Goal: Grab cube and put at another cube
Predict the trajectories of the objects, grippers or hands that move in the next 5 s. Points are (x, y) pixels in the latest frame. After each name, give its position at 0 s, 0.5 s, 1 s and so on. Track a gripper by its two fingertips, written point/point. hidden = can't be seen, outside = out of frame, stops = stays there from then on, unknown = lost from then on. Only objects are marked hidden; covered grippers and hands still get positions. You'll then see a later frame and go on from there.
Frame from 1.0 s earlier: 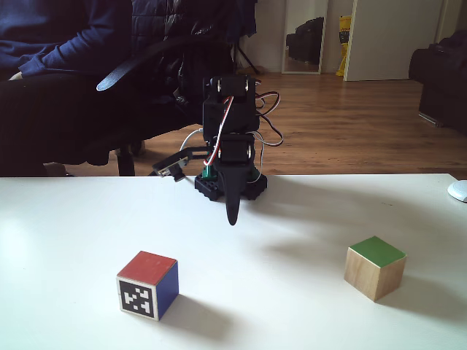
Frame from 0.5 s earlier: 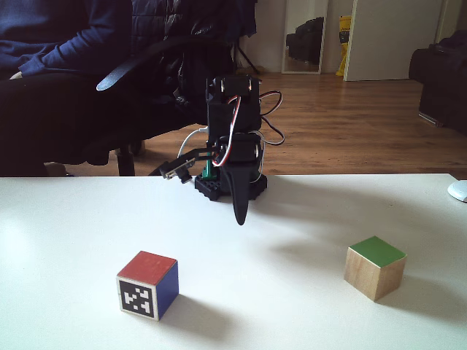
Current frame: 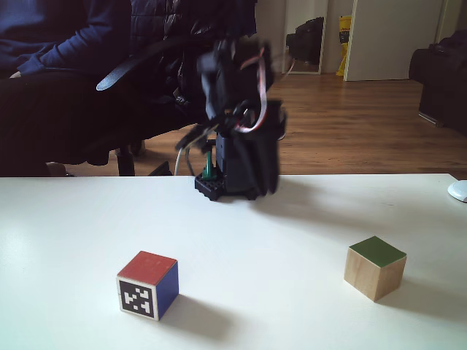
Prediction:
wooden cube with green top: (375, 268) (375, 268) (375, 268) (375, 268) (375, 268) (375, 268) (370, 268) (318, 207) (195, 181) (142, 198) (147, 218)
black robot gripper: (263, 195)/(274, 192) (300, 171)/(351, 152) (318, 194)/(376, 197) (336, 217)/(401, 243) (347, 236)/(411, 268) (352, 257)/(412, 291) (352, 264)/(389, 294) (309, 208)/(333, 228) (197, 187)/(193, 200) (149, 204)/(132, 219) (154, 224)/(138, 243)

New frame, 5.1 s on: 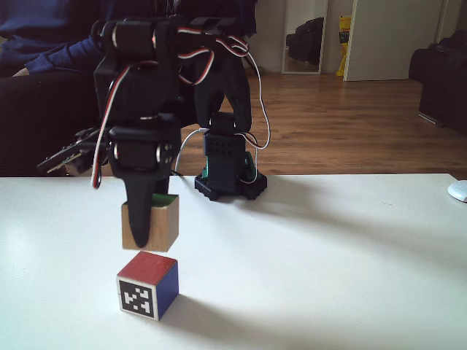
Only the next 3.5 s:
wooden cube with green top: (150, 222) (146, 242) (148, 243) (147, 249) stops
black robot gripper: (157, 228)/(141, 247) (153, 248)/(136, 270) (156, 244)/(138, 266) (172, 195)/(154, 215) (232, 78)/(231, 72) (238, 156)/(239, 156) (244, 219)/(245, 223) (244, 219)/(246, 223)

